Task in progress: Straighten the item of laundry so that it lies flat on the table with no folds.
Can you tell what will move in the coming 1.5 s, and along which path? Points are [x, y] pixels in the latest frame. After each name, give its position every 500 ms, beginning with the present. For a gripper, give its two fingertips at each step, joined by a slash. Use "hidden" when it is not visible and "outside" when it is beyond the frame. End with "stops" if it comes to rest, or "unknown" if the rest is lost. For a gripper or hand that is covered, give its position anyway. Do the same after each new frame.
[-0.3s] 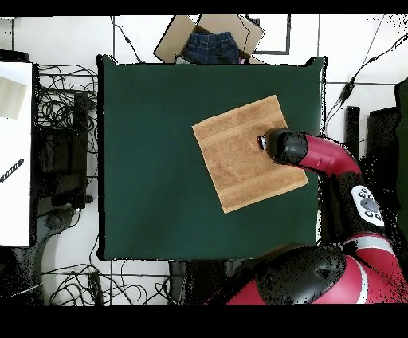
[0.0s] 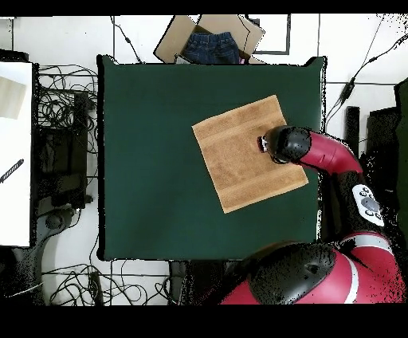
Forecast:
gripper: [266, 142]/[277, 138] [266, 149]/[278, 146] [275, 143]/[288, 140] [281, 139]/[294, 136]

